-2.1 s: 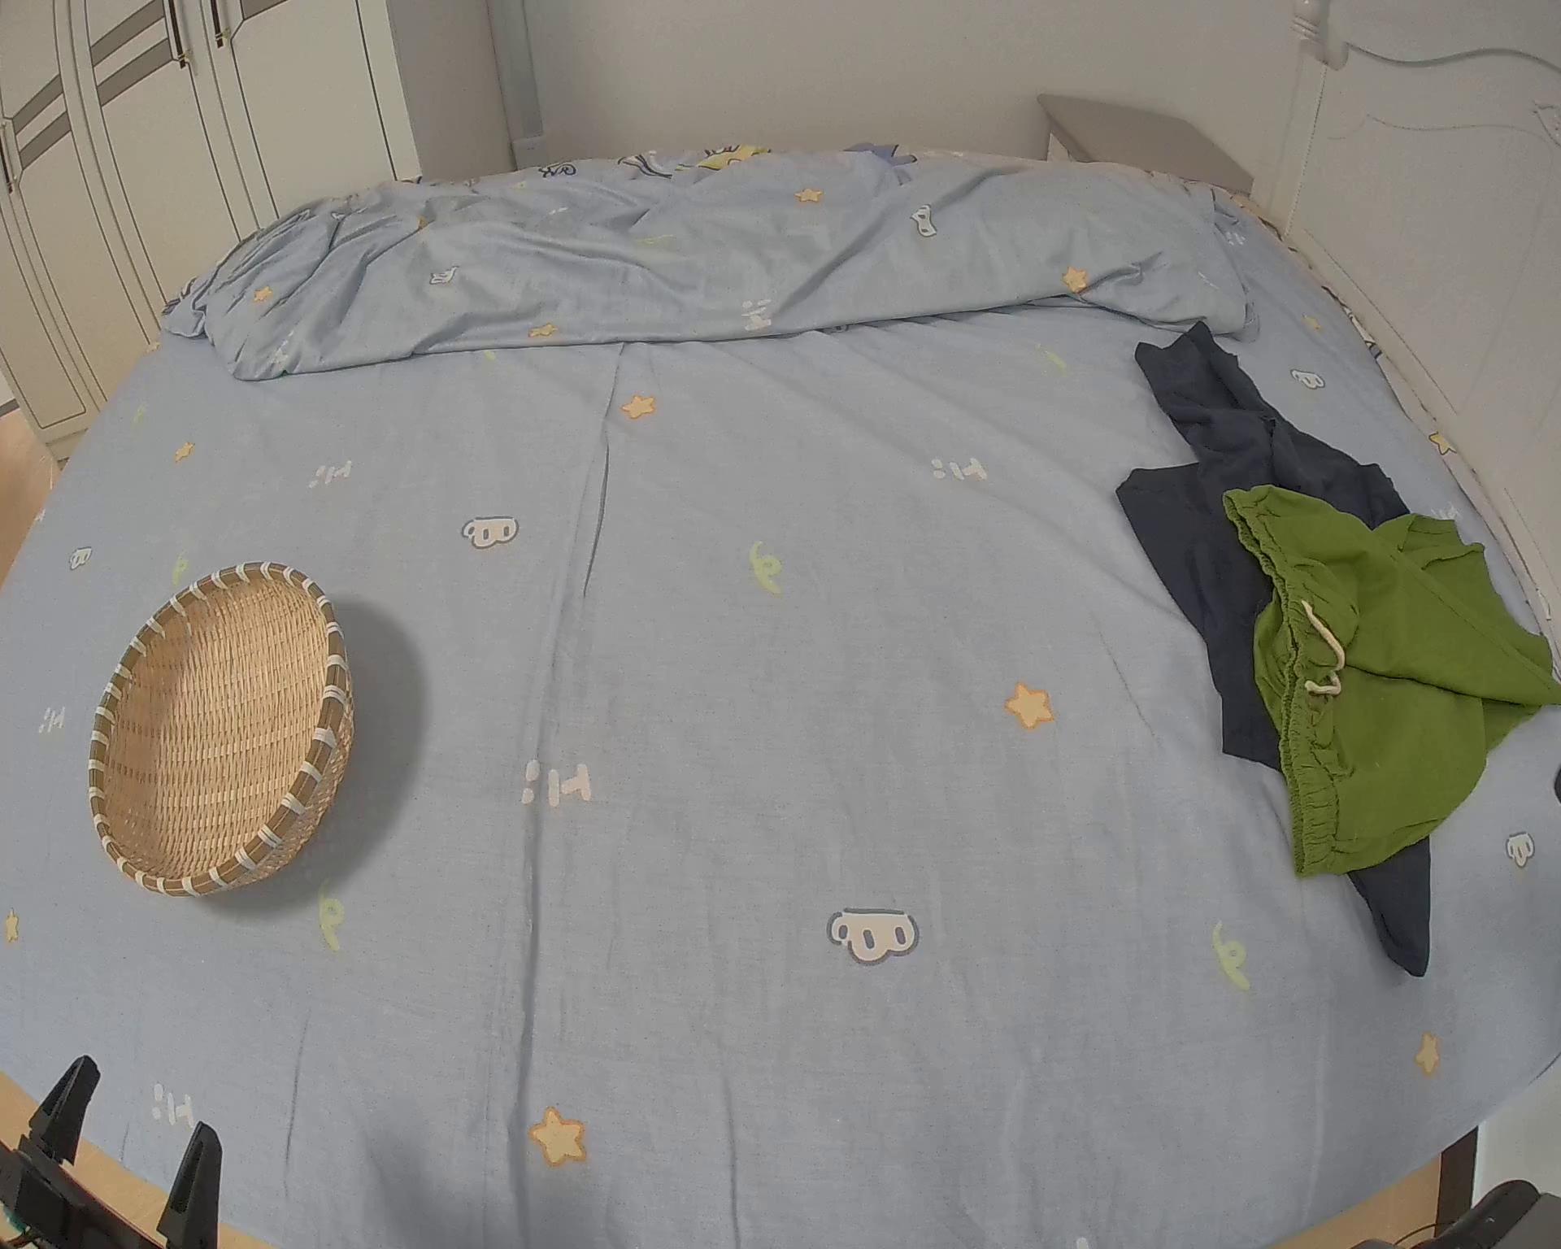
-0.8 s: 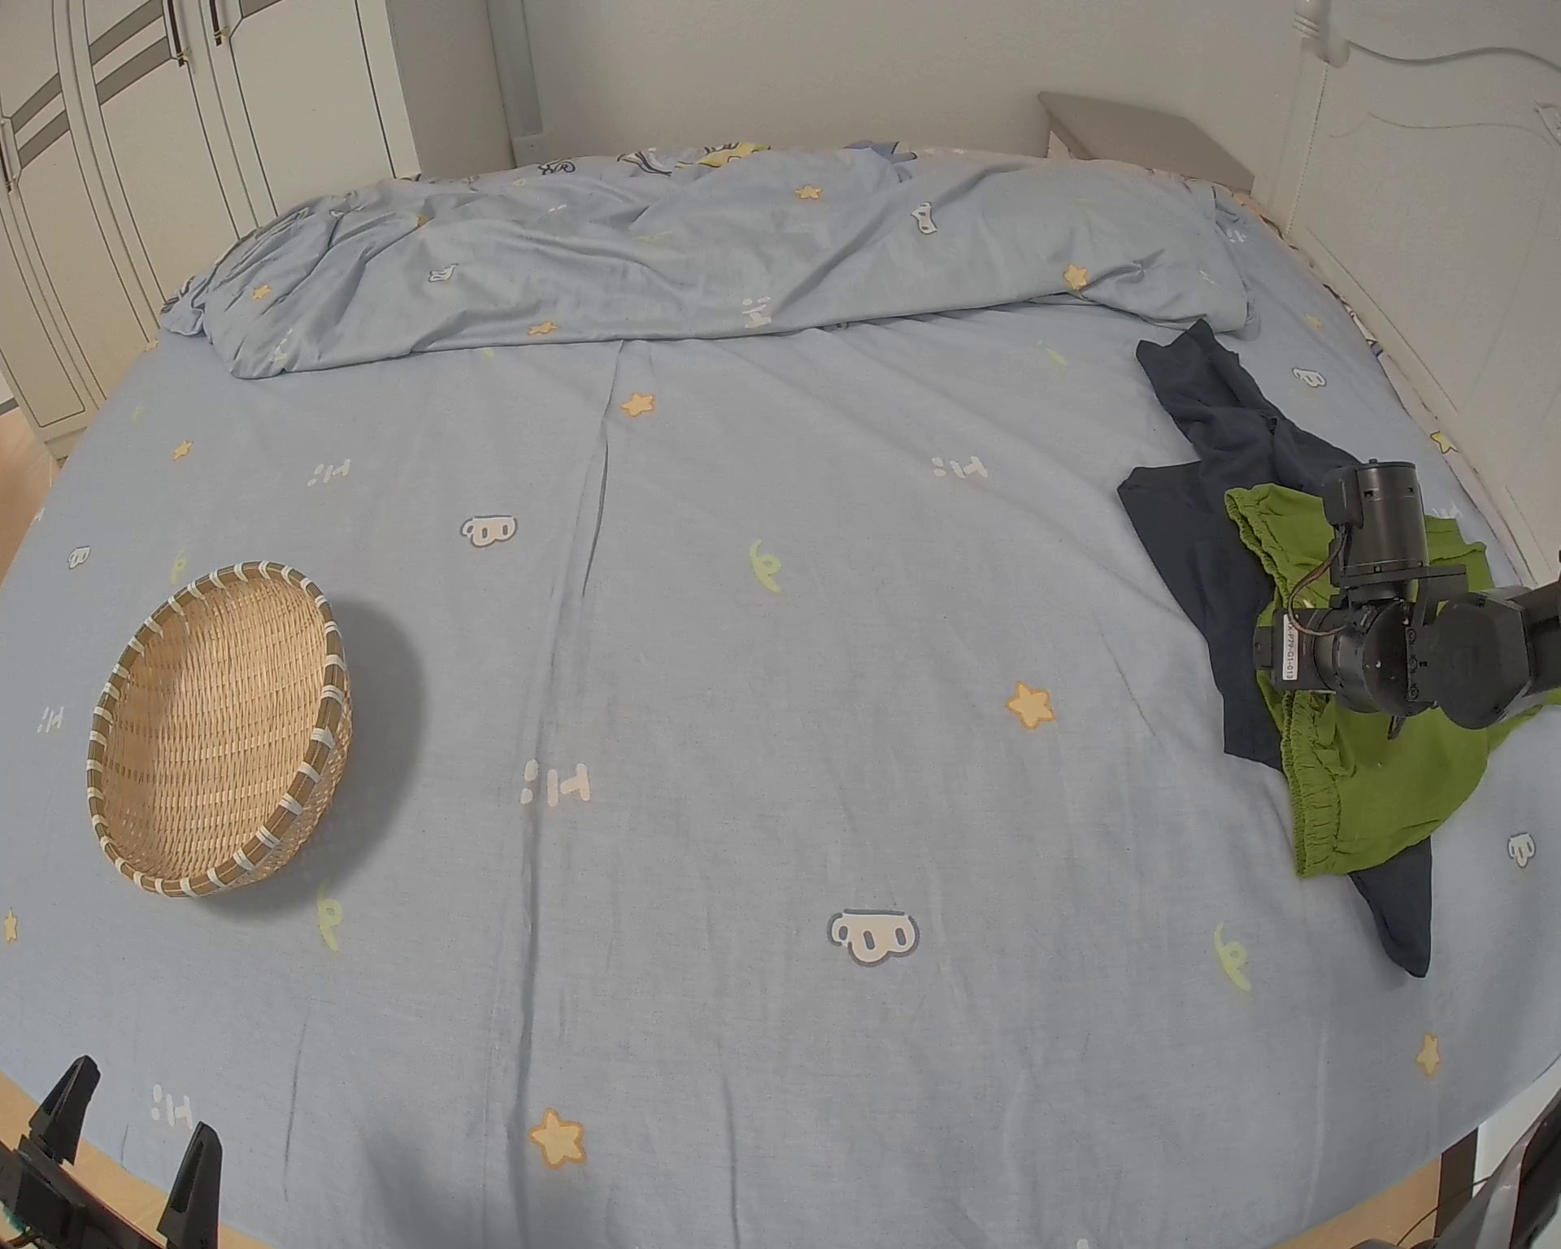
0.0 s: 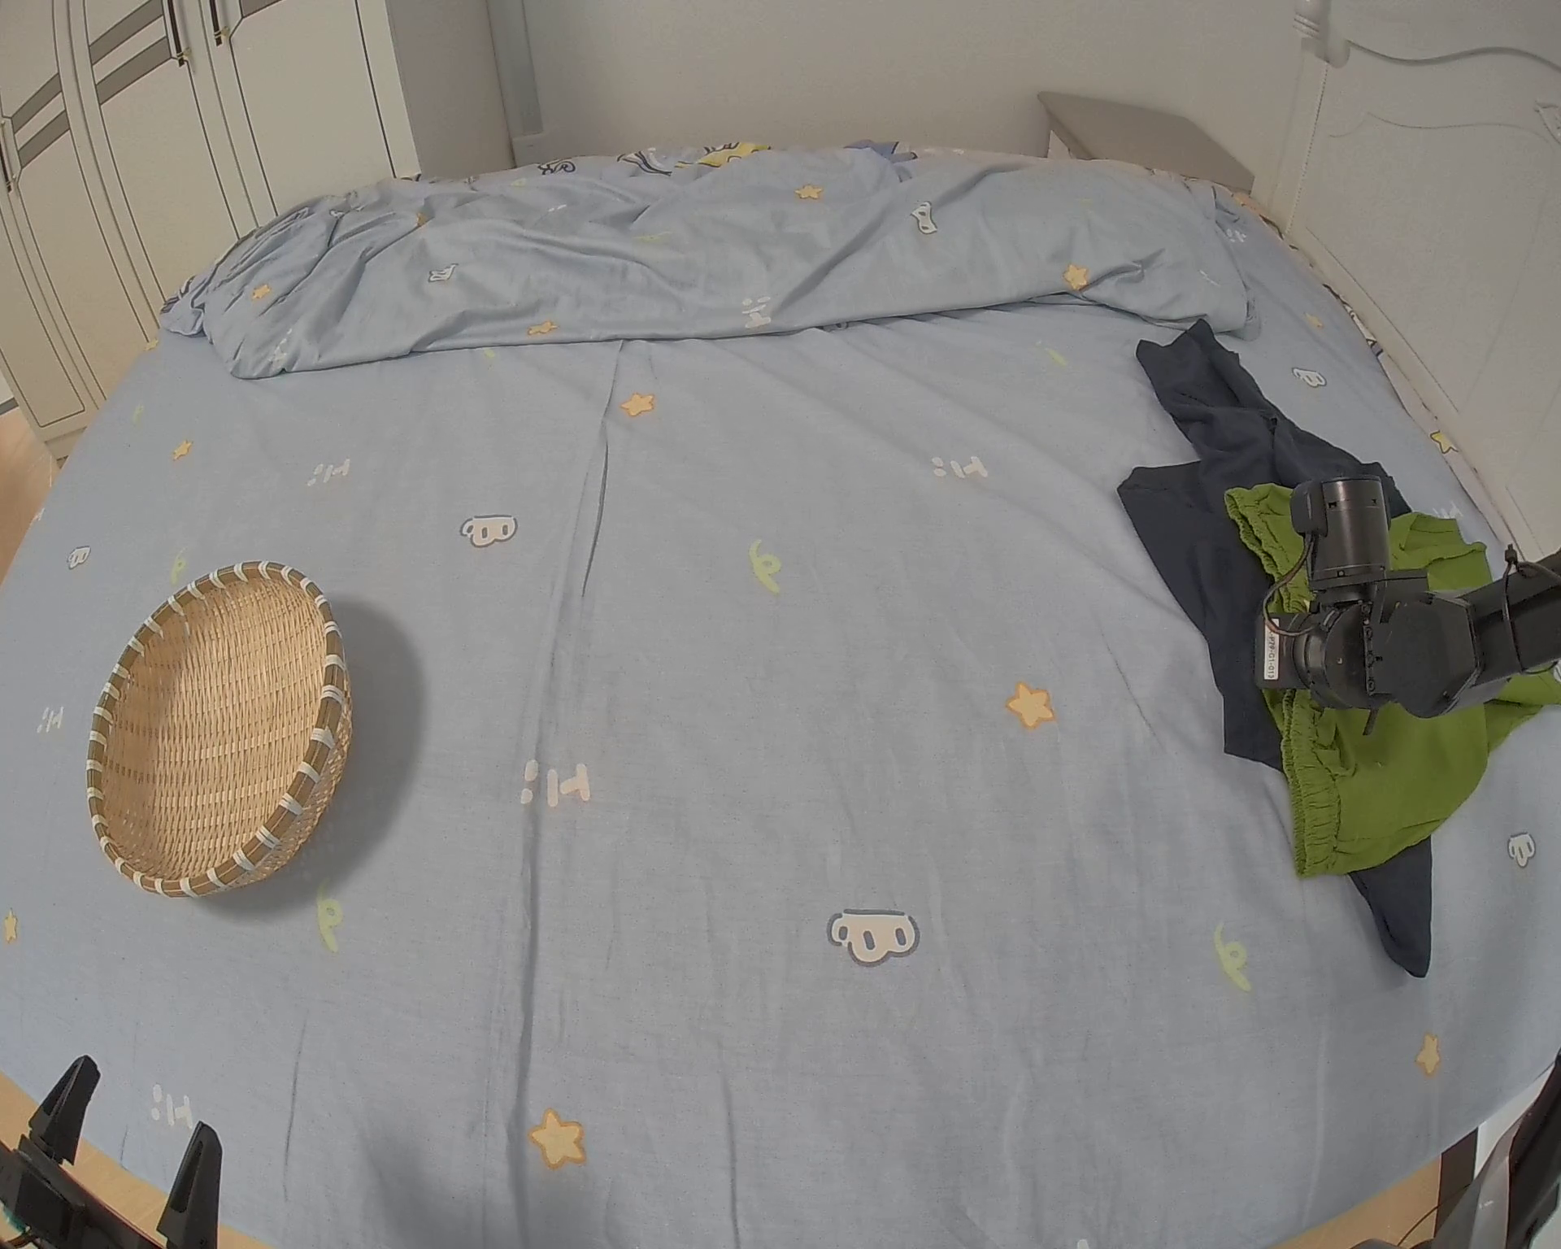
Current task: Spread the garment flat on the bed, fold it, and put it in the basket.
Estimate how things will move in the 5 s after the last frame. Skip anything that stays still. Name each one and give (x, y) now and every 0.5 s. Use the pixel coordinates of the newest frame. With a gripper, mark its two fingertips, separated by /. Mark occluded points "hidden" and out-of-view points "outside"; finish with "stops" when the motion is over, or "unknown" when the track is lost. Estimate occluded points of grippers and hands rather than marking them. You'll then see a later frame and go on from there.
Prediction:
green drawstring shorts: (1385, 673) (1389, 667) (1353, 632) (1307, 589) (1163, 667) (995, 776) (971, 790) (946, 805) stops
robot's left gripper: (81, 1049)/(195, 1120) (81, 1049)/(195, 1120) (81, 1049)/(195, 1120) (81, 1049)/(195, 1120) (81, 1049)/(195, 1120) (81, 1049)/(195, 1120) (81, 1049)/(196, 1122) (75, 1042)/(196, 1122) (5, 986)/(38, 1017) (150, 899)/(151, 906) (513, 872)/(517, 874)
robot's right gripper: (1259, 655)/(1332, 652) (1287, 641)/(1298, 641) (1298, 591)/(1309, 592) (1289, 371)/(1300, 379) (1027, 367)/(1044, 375) (717, 613)/(738, 617) (600, 792)/(774, 783) (746, 699)/(921, 710) (904, 646)/(1059, 679) (1089, 604)/(1198, 663) (1208, 618)/(1288, 675)

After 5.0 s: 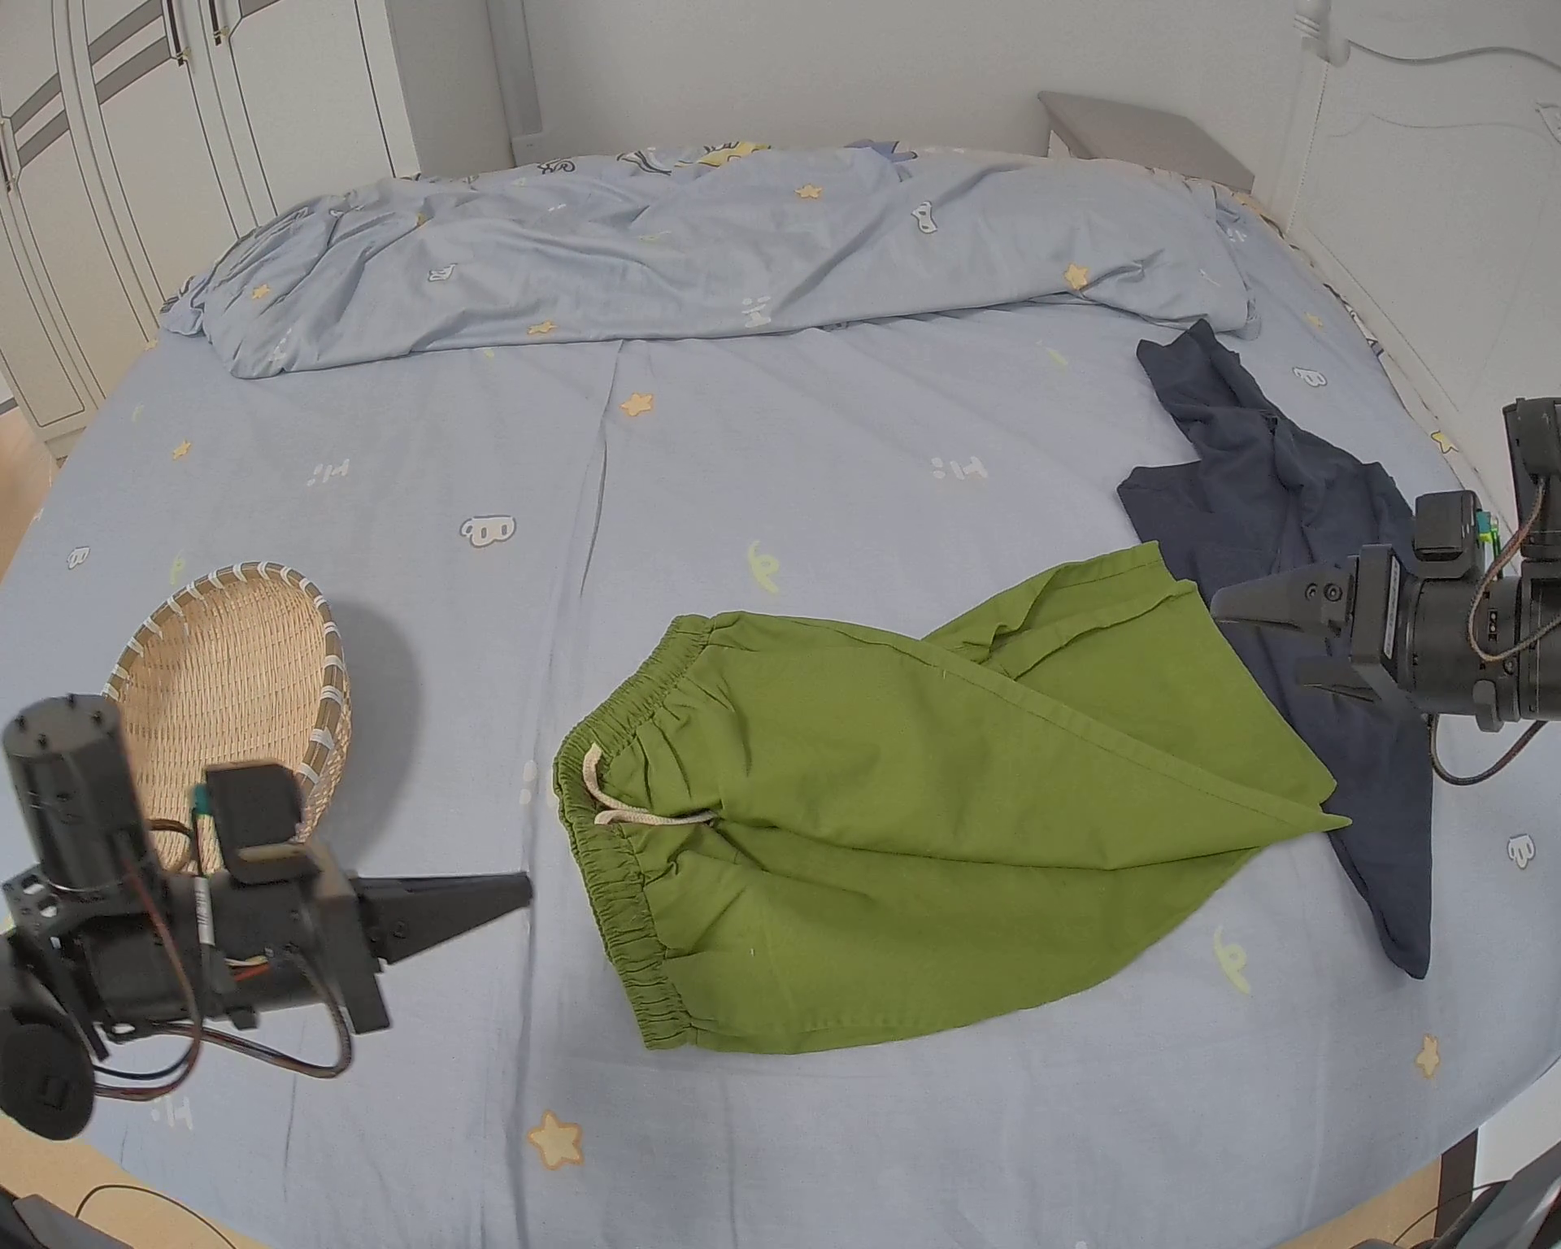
green drawstring shorts: (941, 807) (941, 807) (941, 807) (940, 806) (936, 802) (933, 798) (888, 826) (833, 862) (800, 885) stops
robot's left gripper: (513, 872)/(517, 874) (610, 1018)/(701, 1059) (615, 1008)/(708, 1057) (642, 1005)/(735, 1047) (650, 980)/(740, 1018) (635, 977)/(644, 979) (528, 1080)/(536, 1081) (415, 1059)/(421, 1059) (416, 1070)/(421, 1070) (420, 1084)/(425, 1085) (421, 1088)/(426, 1089)
robot's right gripper: (1208, 618)/(1288, 675) (1246, 640)/(1317, 693) (1243, 653)/(1315, 703) (1240, 660)/(1312, 709) (1239, 662)/(1312, 711) (1241, 661)/(1314, 711) (1244, 673)/(1316, 722) (1250, 880)/(1320, 868) (1176, 963)/(1251, 917) (1112, 984)/(1184, 939) (1149, 944)/(1154, 941)

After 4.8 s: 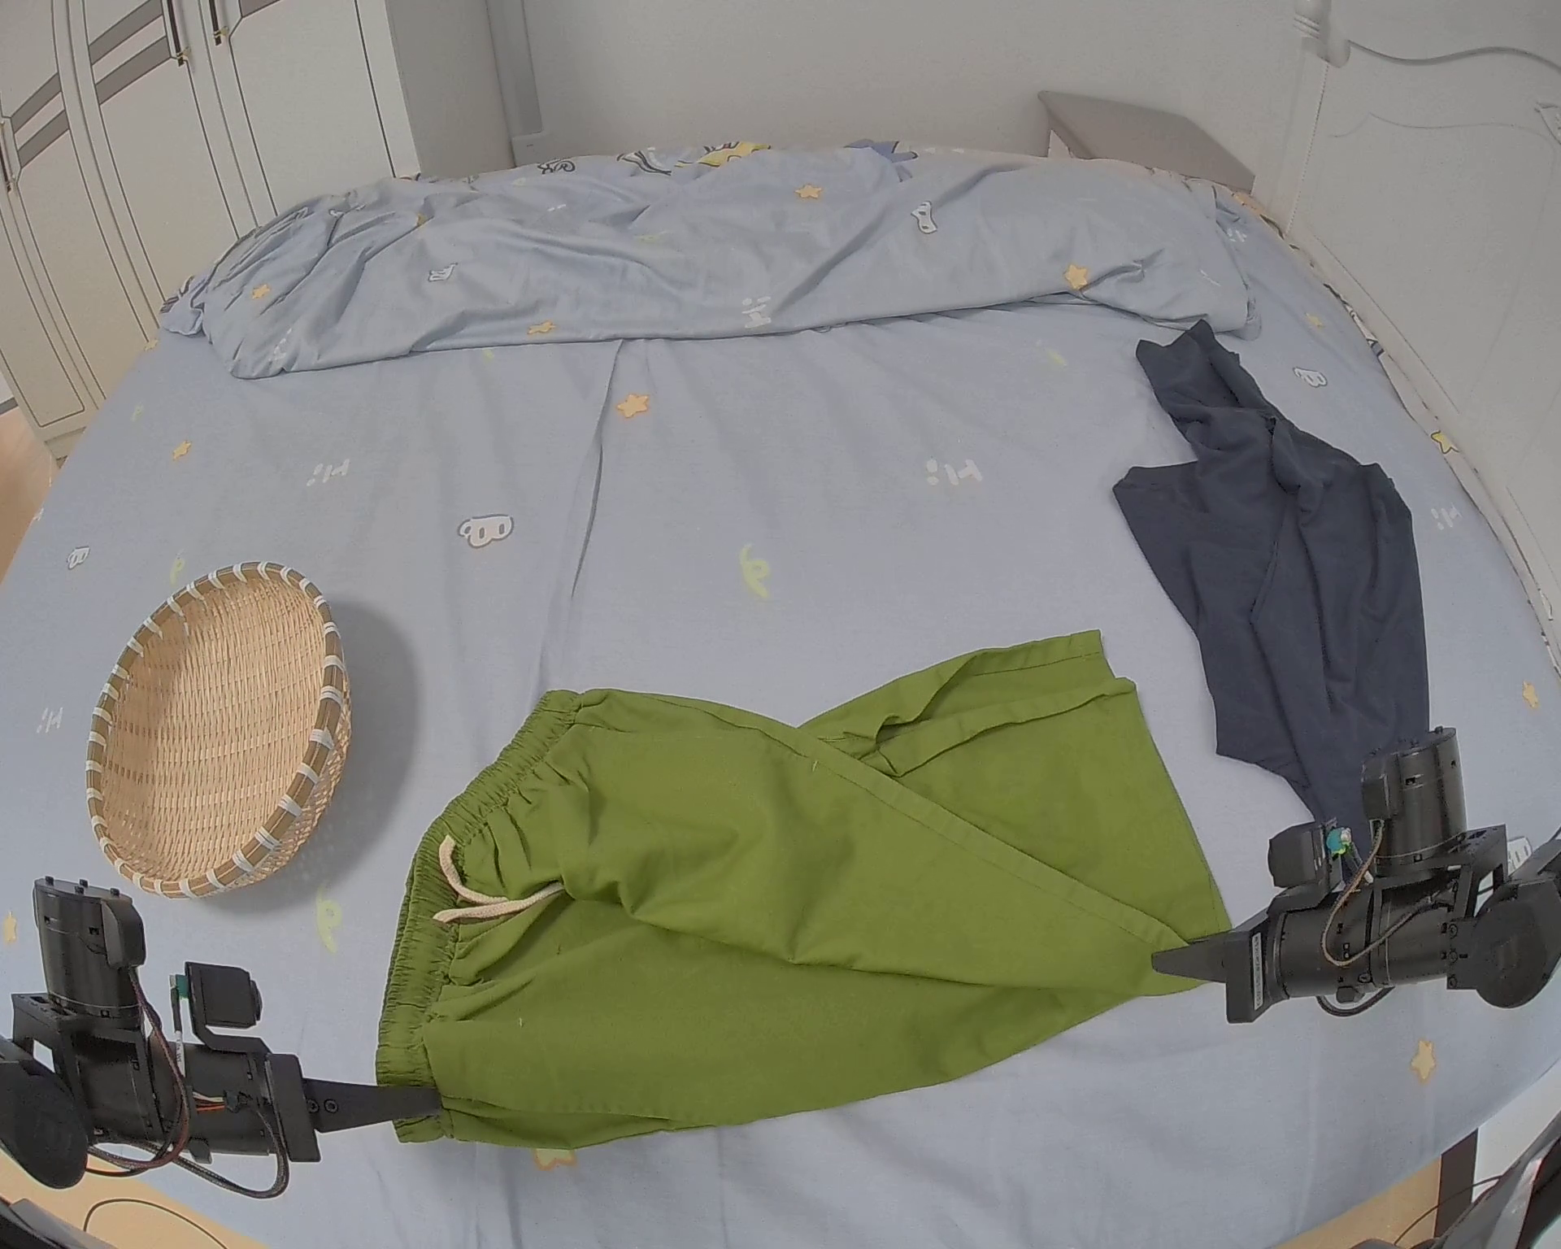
green drawstring shorts: (800, 890) (815, 875) (829, 859) (812, 875) (798, 888) (800, 893) stops
robot's left gripper: (420, 1085)/(426, 1086) (422, 1099)/(427, 1100) (423, 1111)/(429, 1113) (425, 1119)/(430, 1122) (425, 1120)/(430, 1122) (430, 1131)/(436, 1133) (437, 1147)/(443, 1150) stops
robot's right gripper: (1146, 965)/(1152, 962) (1149, 806)/(1155, 804) (1155, 502)/(1161, 502) (1053, 498)/(1143, 497) (1084, 501)/(1176, 513) (1177, 755)/(1251, 771) (1199, 944)/(1252, 950) (1181, 927)/(1232, 933) (1153, 945)/(1196, 952) (1153, 947)/(1183, 963) (1185, 948)/(1188, 950)

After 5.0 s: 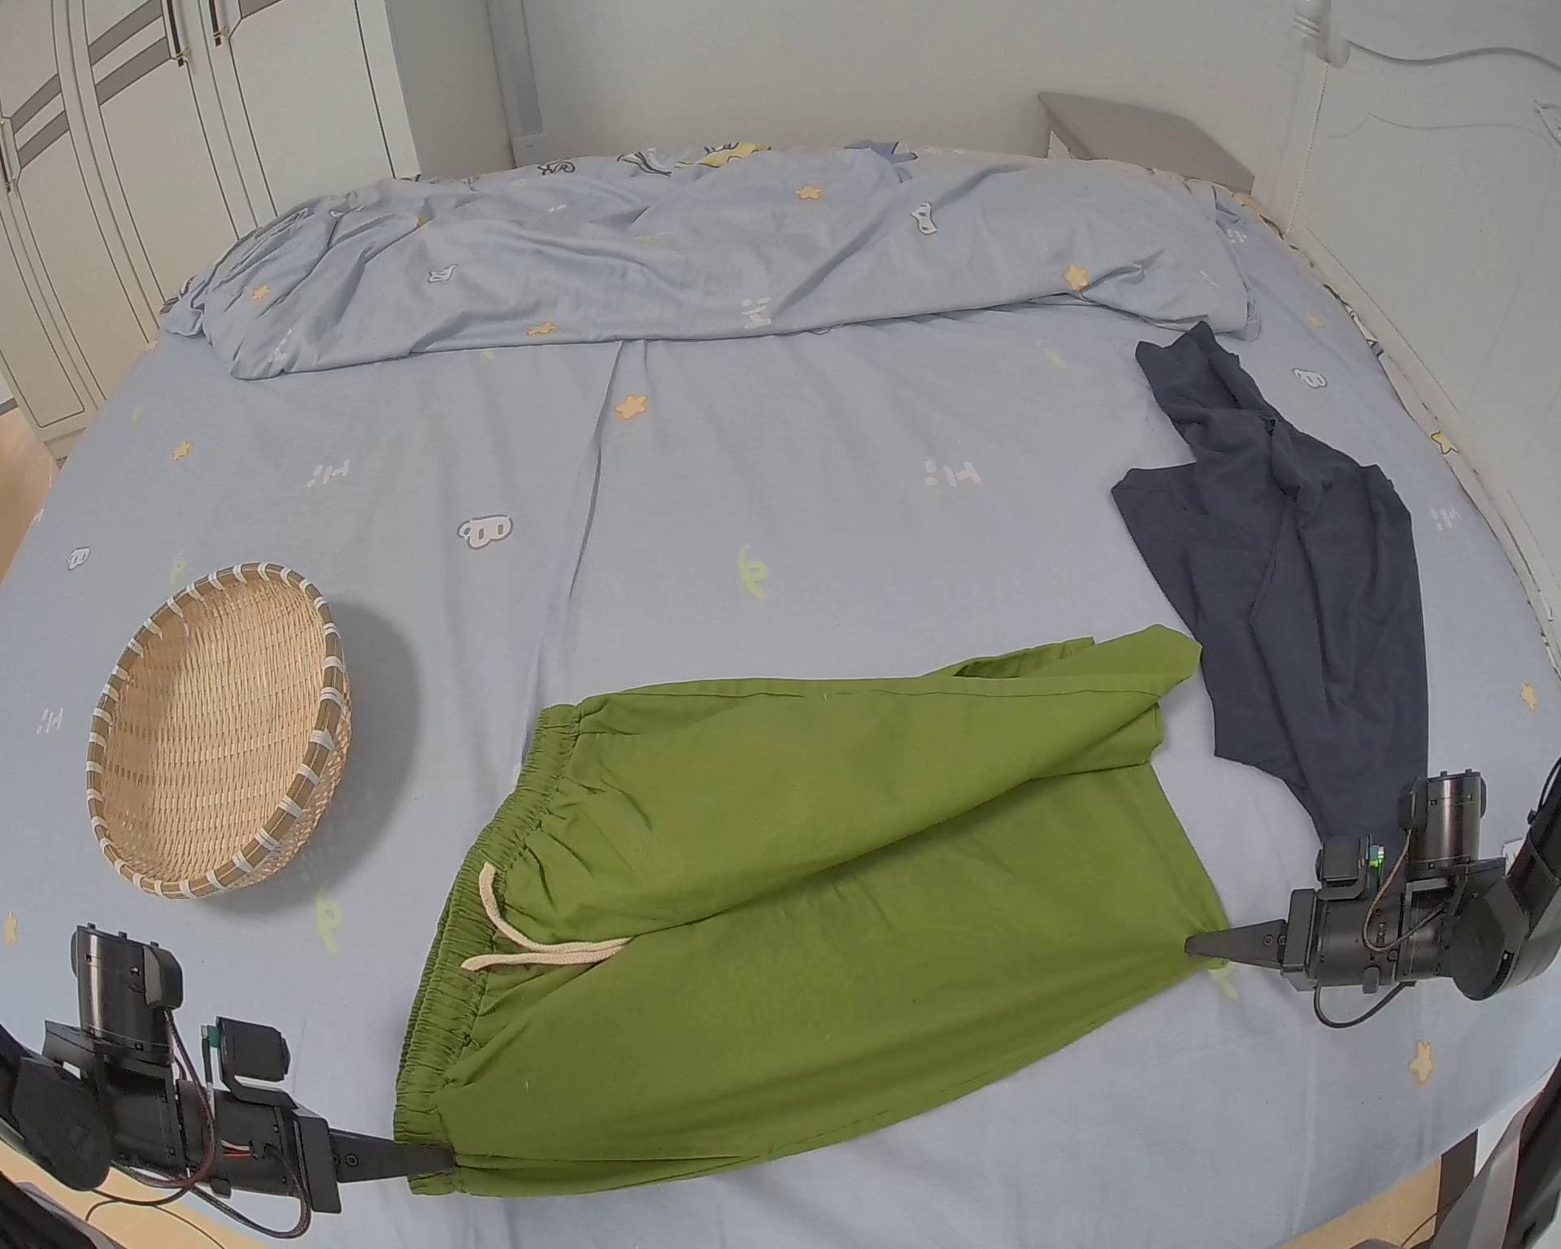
green drawstring shorts: (800, 903) (817, 929) (818, 946) (819, 963) stops
robot's left gripper: (431, 1143)/(437, 1146) (399, 1114)/(405, 1116) (396, 1120)/(402, 1122) (404, 1139)/(414, 1143) (375, 1120)/(434, 1143) (353, 909)/(411, 921) (427, 602)/(503, 578) (515, 670)/(593, 646) (559, 722)/(639, 703) (573, 736)/(633, 723) (575, 697)/(583, 695)
robot's right gripper: (1185, 948)/(1188, 950) (1208, 1015)/(1211, 1016) (1217, 1090)/(1222, 1088) (1202, 1087)/(1210, 1084) (1187, 1083)/(1234, 1069) (1249, 960)/(1301, 944) (1263, 693)/(1318, 697) (1231, 699)/(1294, 697) (1226, 705)/(1290, 703) (1219, 712)/(1282, 708) (1215, 717)/(1279, 713)

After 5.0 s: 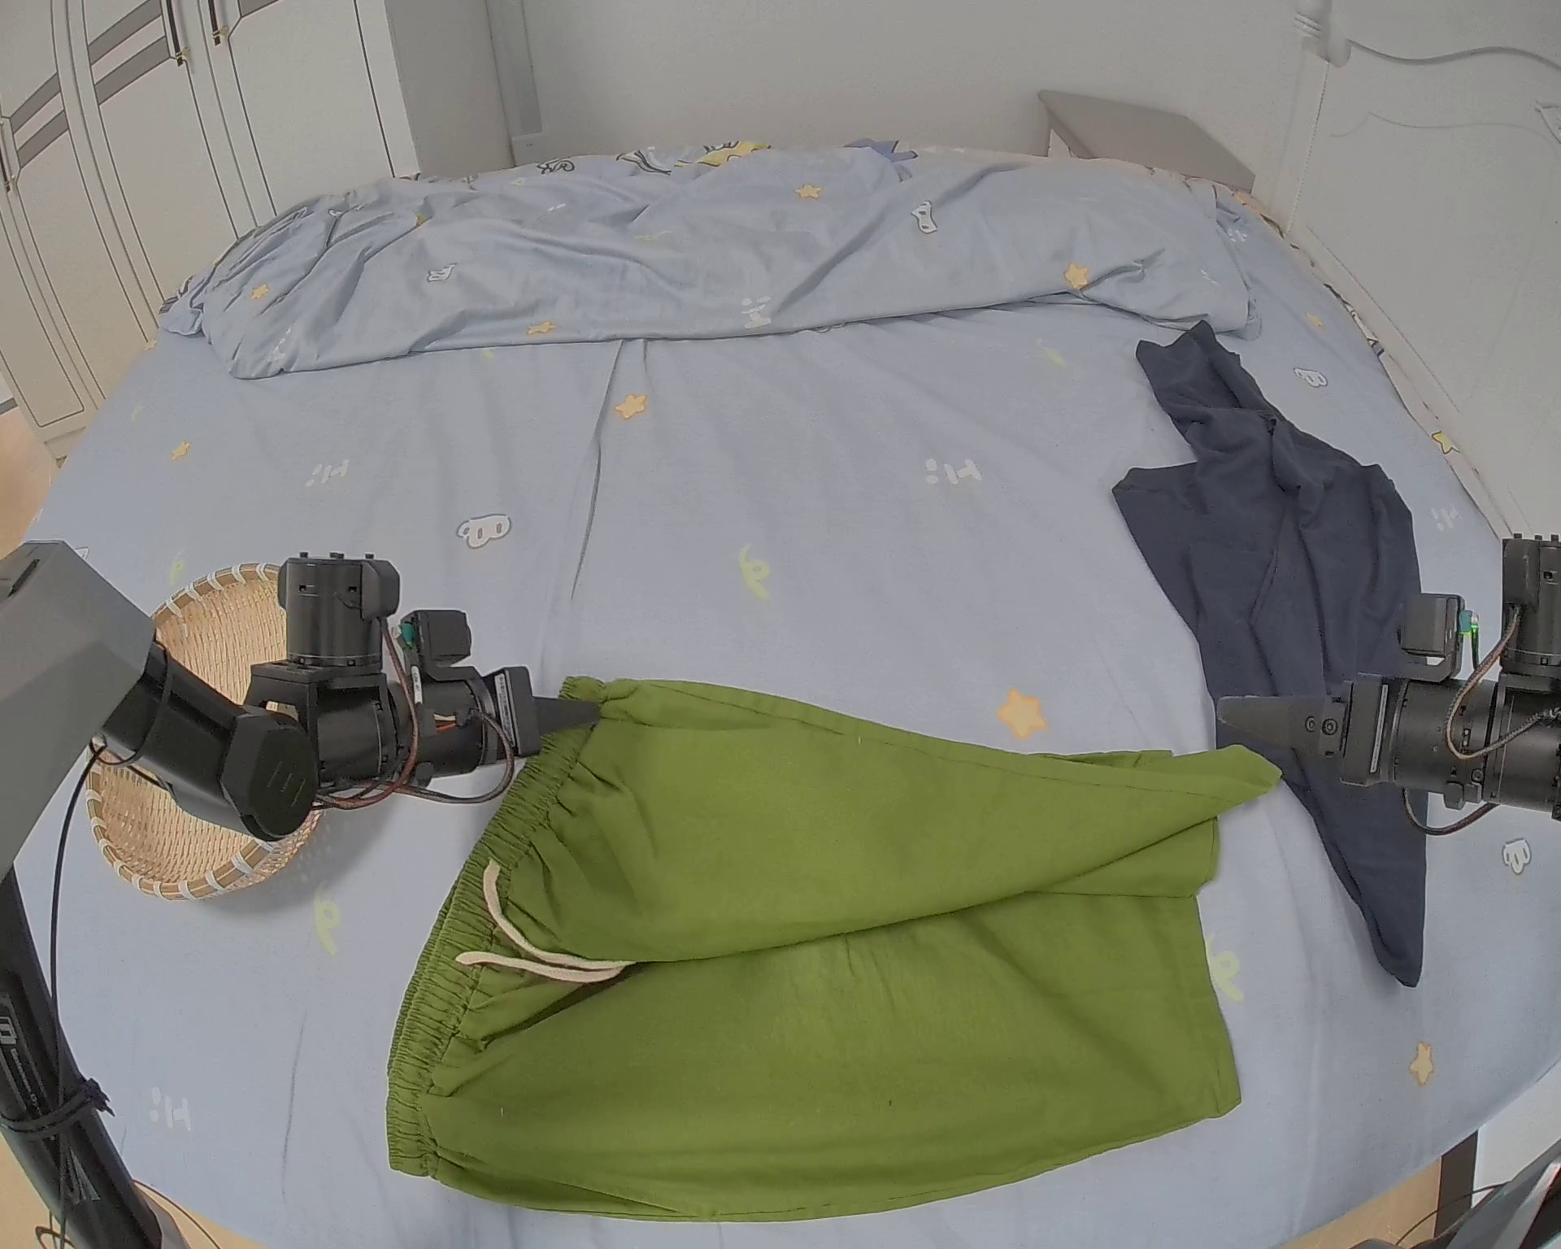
green drawstring shorts: (820, 959) (812, 922) (812, 922) (810, 922) (810, 922) (810, 921) (809, 913) (808, 888) (811, 846) (806, 832) (803, 827)
robot's left gripper: (575, 697)/(583, 695) (514, 638)/(521, 635) (508, 639)/(515, 636) (500, 640)/(507, 636) (502, 641)/(509, 638) (498, 639)/(506, 636) (491, 636)/(498, 632) (466, 620)/(473, 617) (433, 591)/(440, 587) stops
robot's right gripper: (1215, 717)/(1279, 713) (1218, 709)/(1282, 707) (1183, 633)/(1242, 653) (1158, 669)/(1213, 690) (1132, 690)/(1184, 708) (1151, 710)/(1163, 714) (1166, 693)/(1169, 695) (1152, 608)/(1158, 609) (1107, 503)/(1114, 505) (1072, 470)/(1079, 471) (1054, 489)/(1061, 489)

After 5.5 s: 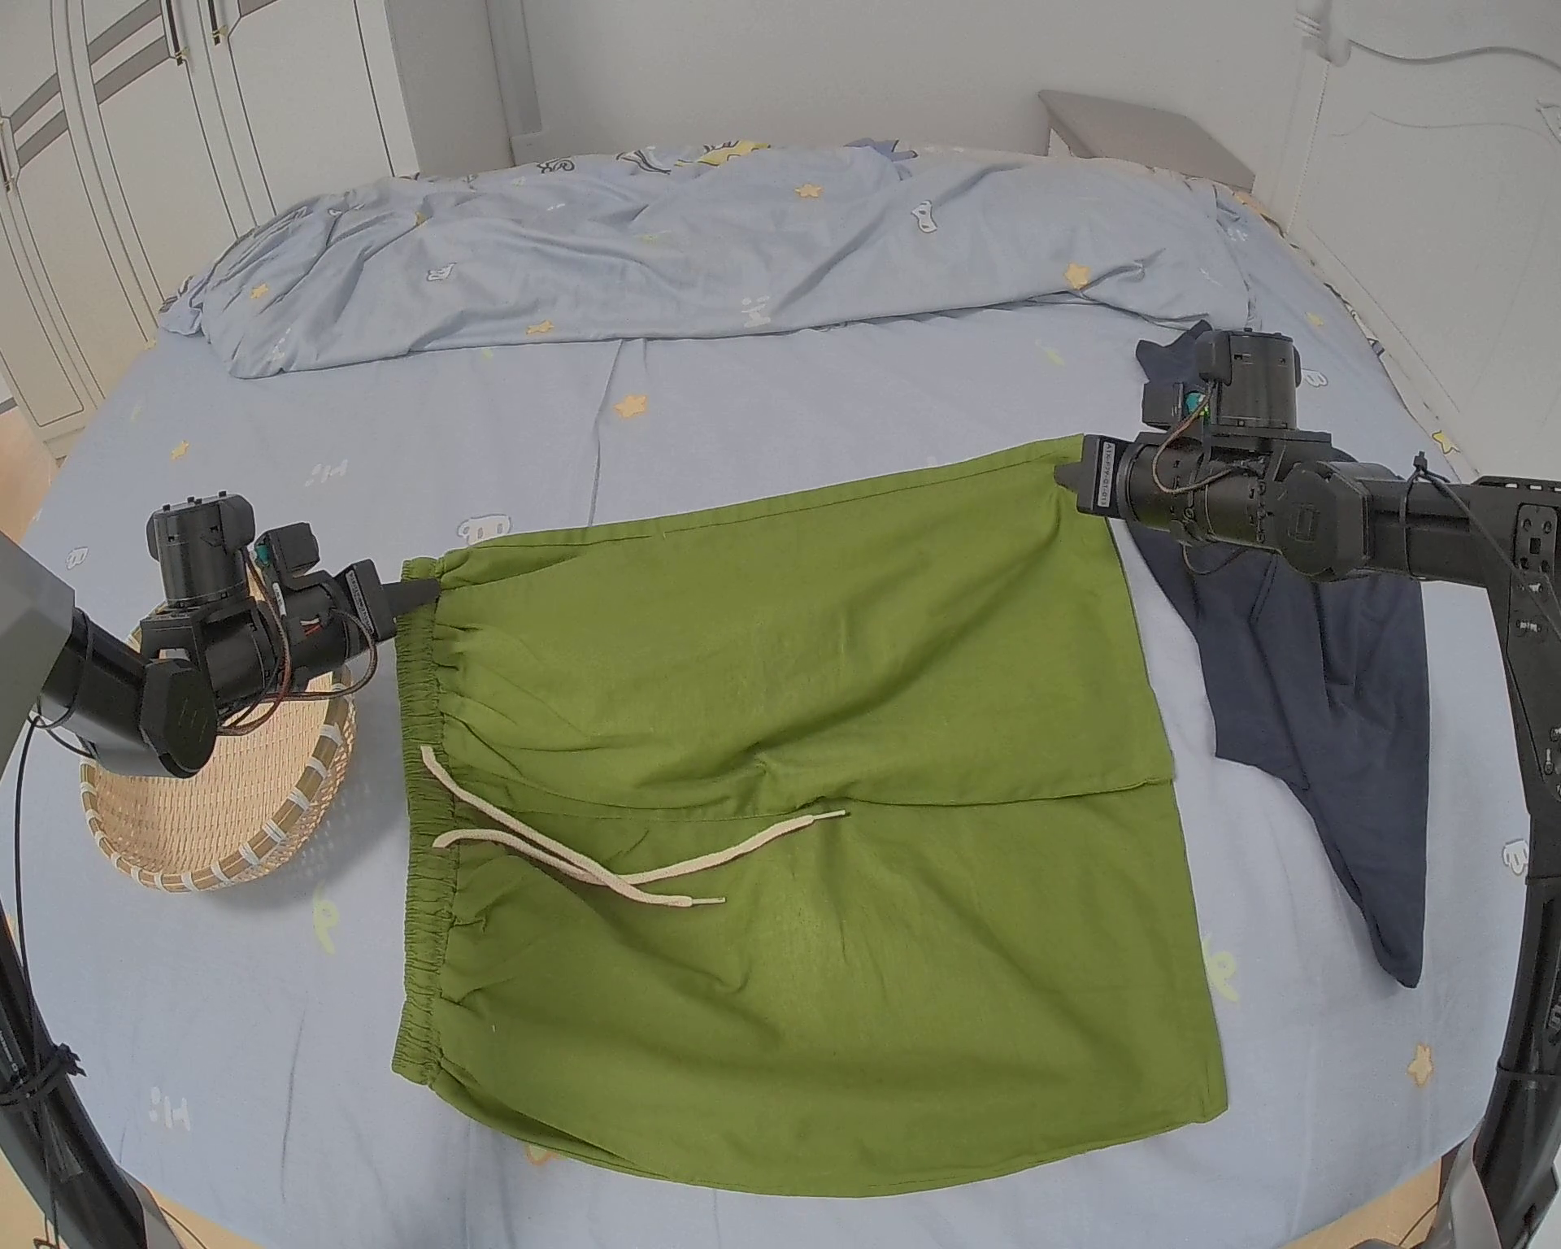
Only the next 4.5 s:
woven wicker basket: (217, 729) (217, 729) (217, 735) (217, 735) (213, 734) (191, 718) stops
robot's left gripper: (417, 578)/(424, 574) (412, 573)/(420, 570) (375, 566)/(443, 531) (365, 553)/(439, 514) (371, 658)/(455, 631) (326, 742)/(425, 739) (320, 796)/(414, 784) (346, 954)/(414, 925) (389, 1009)/(438, 999) (411, 1033)/(461, 1027)
robot's right gripper: (1050, 483)/(1057, 484) (1045, 471)/(1052, 472) (993, 465)/(1085, 476) (1047, 495)/(1140, 517) (1136, 645)/(1222, 665) (1202, 662)/(1276, 679) (1198, 672)/(1272, 689) (1218, 742)/(1291, 756) stops

